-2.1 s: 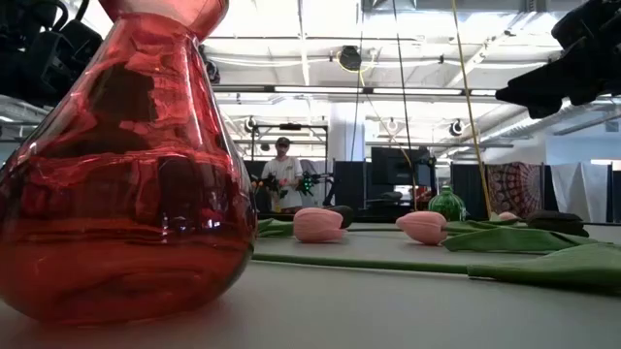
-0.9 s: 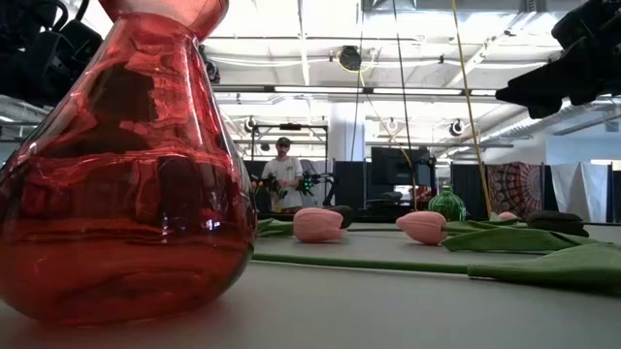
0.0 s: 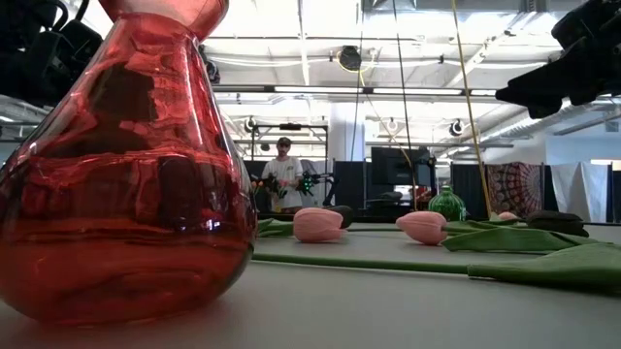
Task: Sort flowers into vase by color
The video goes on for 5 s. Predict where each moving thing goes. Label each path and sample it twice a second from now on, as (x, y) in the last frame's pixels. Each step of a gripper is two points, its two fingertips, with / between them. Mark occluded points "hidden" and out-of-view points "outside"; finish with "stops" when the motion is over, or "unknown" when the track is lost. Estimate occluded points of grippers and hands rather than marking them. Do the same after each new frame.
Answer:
robot's right gripper: (508, 87)/(496, 96) (506, 75)/(495, 90) (498, 44)/(491, 70) (480, 9)/(477, 35) (482, 8)/(494, 25) (514, 60)/(534, 66) (496, 137)/(519, 142) (487, 176)/(509, 178) (495, 209)/(517, 210) (489, 223)/(510, 224) (486, 230)/(506, 231)

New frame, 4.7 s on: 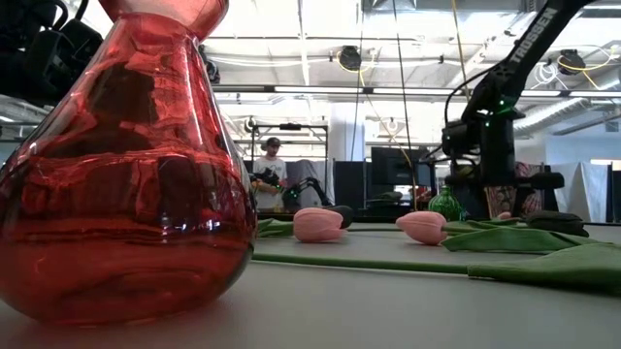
pink tulip: (506, 221) (505, 221) (499, 221) (499, 208) (483, 142) (466, 74) (445, 46) (437, 57) (436, 68) (432, 76) (428, 84)
robot's right gripper: (489, 229)/(509, 229) (488, 231)/(503, 231) (497, 231)/(498, 231) (492, 209)/(492, 209) (473, 147)/(473, 147) (452, 50)/(452, 50) (431, 14)/(431, 14) (428, 38)/(428, 38) (420, 59)/(420, 59) (413, 60)/(413, 60) (415, 68)/(415, 68)

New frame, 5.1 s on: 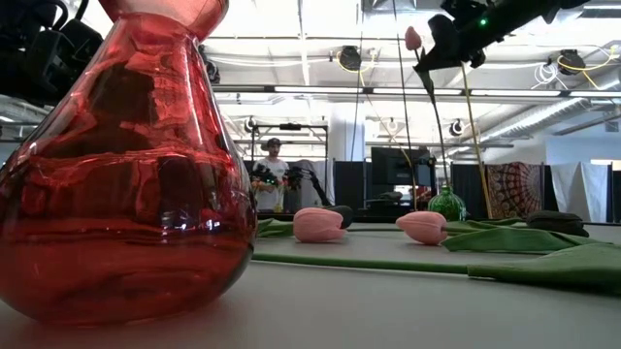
pink tulip: (427, 85) (423, 95) (420, 112) (410, 123) (397, 128) (399, 130) stops
robot's right gripper: (415, 69)/(415, 69) (411, 81)/(411, 81) (407, 102)/(408, 103) (403, 101)/(407, 103) (409, 91)/(418, 94) (421, 53)/(428, 66) (426, 29)/(428, 57) (439, 22)/(438, 62) (474, 68)/(478, 113) (512, 162)/(528, 188) (515, 223)/(533, 238)

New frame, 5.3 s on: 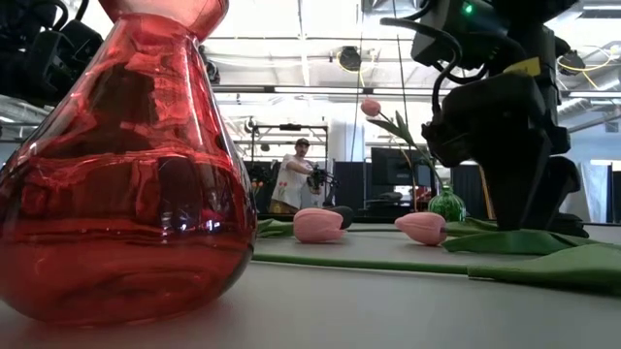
pink tulip: (490, 236) (490, 236) (492, 236) (492, 236) (472, 225) (457, 171) (452, 93) (448, 15) (515, 14) (526, 54) (504, 52)
robot's right gripper: (506, 237)/(525, 252) (509, 239)/(527, 253) (517, 245)/(527, 253) (516, 246)/(517, 246) (500, 242)/(500, 242) (386, 164)/(386, 164) (365, 70)/(365, 70) outside outside (519, 44)/(519, 44) (500, 40)/(500, 41)

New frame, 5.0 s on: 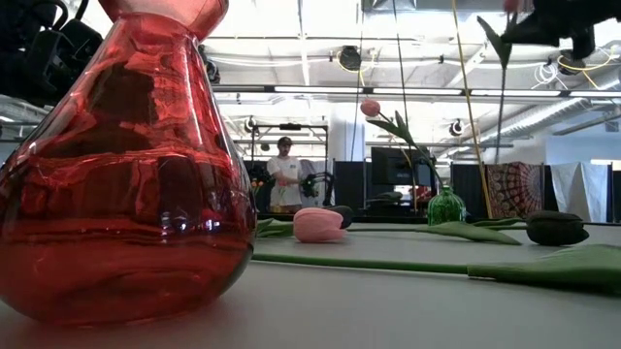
pink tulip: (504, 52) (483, 56) (462, 60) (450, 67) (444, 77) (443, 80) (435, 93) (416, 118) (408, 124) stops
robot's right gripper: (500, 40)/(500, 41) (482, 30)/(482, 30) (456, 41)/(457, 41) (447, 59)/(447, 59) (441, 69)/(441, 69) (441, 69)/(441, 69) (439, 69)/(443, 70) (432, 68)/(445, 73) (434, 41)/(442, 53) (441, 12)/(445, 30) (424, 0)/(426, 24)

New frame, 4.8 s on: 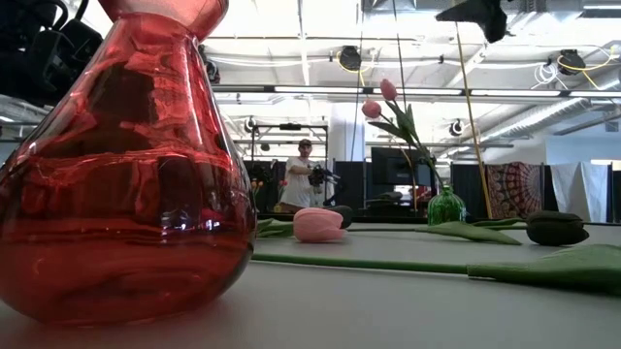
robot's left gripper: (157, 102)/(152, 94) (158, 102)/(153, 95) (160, 99)/(156, 90) (158, 89)/(156, 70) outside outside (224, 55)/(216, 38) (215, 94)/(198, 82) (231, 156)/(222, 148) (226, 199)/(217, 195) (222, 214)/(214, 214)
robot's right gripper: outside/(435, 19) (417, 22)/(421, 46) (405, 29)/(411, 56) (398, 31)/(405, 57) (397, 33)/(404, 58) (407, 46)/(413, 68) (414, 53)/(418, 74) stops

